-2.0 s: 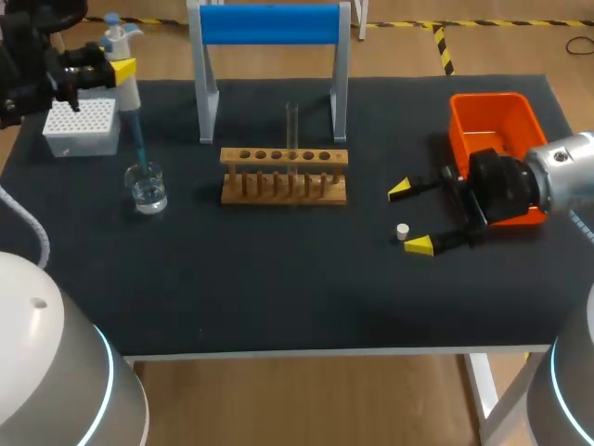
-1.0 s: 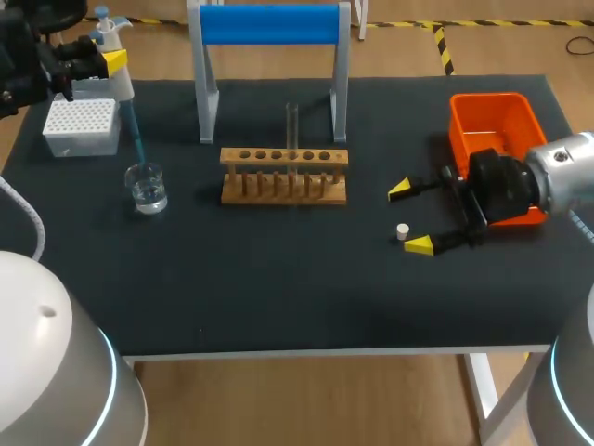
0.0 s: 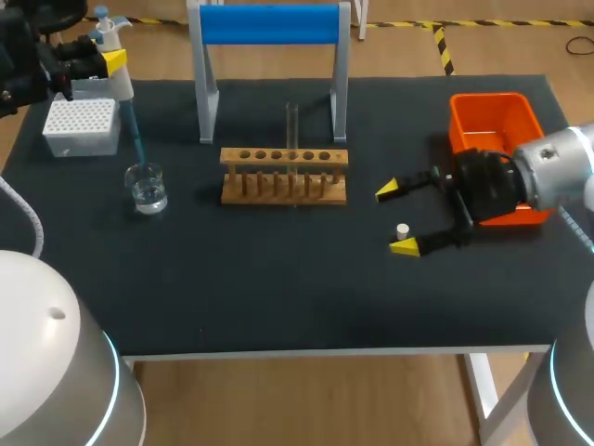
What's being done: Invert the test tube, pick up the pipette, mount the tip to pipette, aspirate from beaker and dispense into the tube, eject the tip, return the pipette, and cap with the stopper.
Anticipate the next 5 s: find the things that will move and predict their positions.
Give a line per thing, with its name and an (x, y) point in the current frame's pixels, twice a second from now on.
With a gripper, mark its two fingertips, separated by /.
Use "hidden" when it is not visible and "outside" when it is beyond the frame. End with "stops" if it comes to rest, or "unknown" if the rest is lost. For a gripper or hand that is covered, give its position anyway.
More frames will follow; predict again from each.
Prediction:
white and blue pipette with tip: (118, 74) (118, 74) (118, 74) (118, 74) (118, 74) (118, 74) (118, 74) (118, 74) (118, 74) (118, 78) (119, 87)
robot's left gripper: (118, 43)/(125, 52) (118, 43)/(125, 52) (118, 43)/(125, 52) (118, 43)/(125, 52) (118, 43)/(125, 52) (118, 43)/(125, 52) (118, 43)/(125, 52) (118, 43)/(125, 52) (118, 43)/(125, 52) (118, 47)/(124, 55) (118, 60)/(125, 69)
robot's right gripper: (389, 247)/(375, 202) (332, 247)/(326, 201) (280, 239)/(284, 194) (244, 230)/(256, 187) (218, 217)/(235, 177) (201, 219)/(220, 181) (191, 215)/(211, 179) stops

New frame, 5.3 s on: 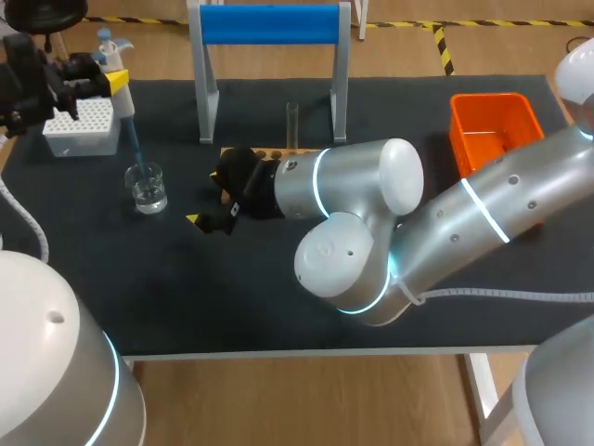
white and blue pipette with tip: (120, 93) (125, 101) (126, 107) (127, 110) (128, 114) (129, 117) (128, 119) stops
robot's left gripper: (120, 64)/(126, 72) (125, 71)/(131, 79) (126, 78)/(133, 85) (127, 84)/(134, 91) (128, 87)/(134, 94) (127, 90)/(133, 96) (126, 91)/(133, 98) stops

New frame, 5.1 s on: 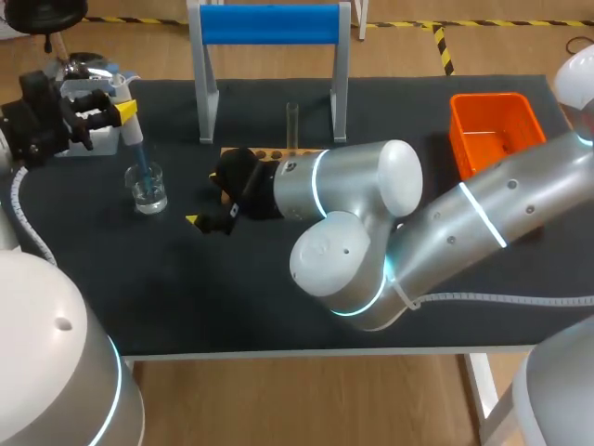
robot's right gripper: (188, 219)/(208, 182) (187, 210)/(206, 170) (192, 179)/(211, 136) (201, 151)/(217, 105) (205, 121)/(212, 85) (193, 81)/(193, 80) (169, 66)/(168, 66) (144, 61)/(144, 61) (127, 59)/(127, 59) (114, 59)/(114, 58) (104, 57)/(104, 57)

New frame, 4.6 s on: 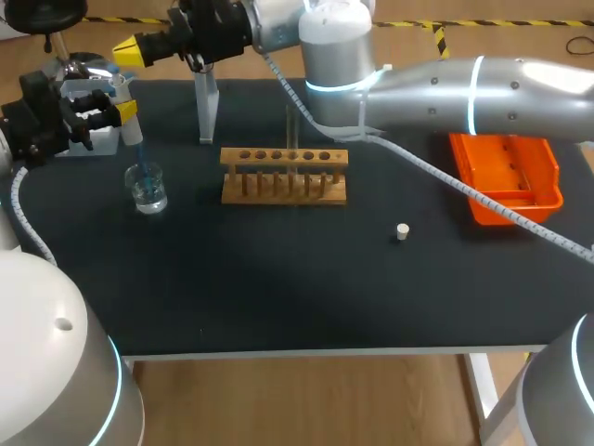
robot's right gripper: (112, 58)/(112, 58) (102, 57)/(102, 57) (97, 59)/(97, 59) (95, 60)/(95, 60) (94, 64)/(94, 64) (97, 68)/(97, 68) (103, 79)/(103, 78) (102, 75)/(102, 75) (109, 61)/(102, 44) (164, 64)/(154, 31) (233, 73)/(225, 41)

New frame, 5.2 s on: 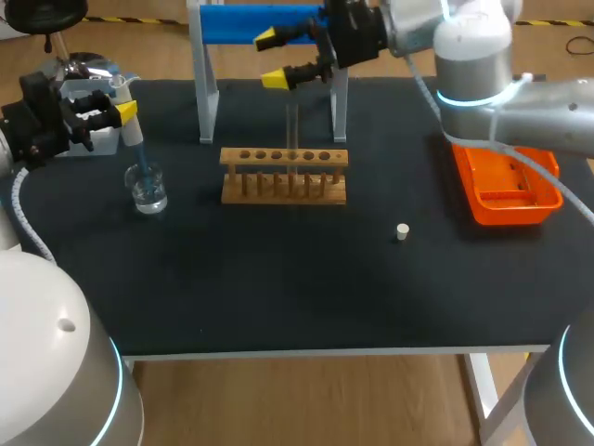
white and blue pipette with tip: (129, 123) (129, 123) (129, 123) (129, 123) (129, 123) (129, 123) (129, 123) (129, 121) (127, 116) (126, 111) (134, 93)
robot's left gripper: (128, 95)/(135, 102) (128, 95)/(135, 102) (128, 95)/(135, 102) (128, 95)/(135, 102) (128, 95)/(135, 102) (128, 95)/(135, 102) (128, 95)/(135, 102) (128, 95)/(135, 102) (128, 95)/(135, 102) (125, 81)/(132, 89) (127, 64)/(135, 72)
robot's right gripper: (258, 80)/(252, 49) (300, 107)/(295, 73) (309, 125)/(304, 93) (303, 138)/(298, 106) (293, 144)/(290, 112) (284, 147)/(282, 113) stops

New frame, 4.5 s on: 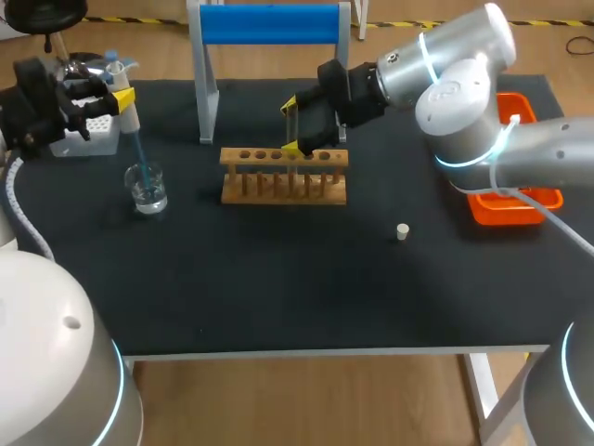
white and blue pipette with tip: (126, 111) (134, 93) (146, 74) (172, 49) (209, 26) (245, 11) (265, 3) (281, 2) (291, 3) (290, 5) (289, 9)
robot's left gripper: (125, 81)/(132, 89) (127, 64)/(135, 72) (148, 42)/(156, 51) (175, 13)/(182, 21) outside outside outside outside outside outside outside

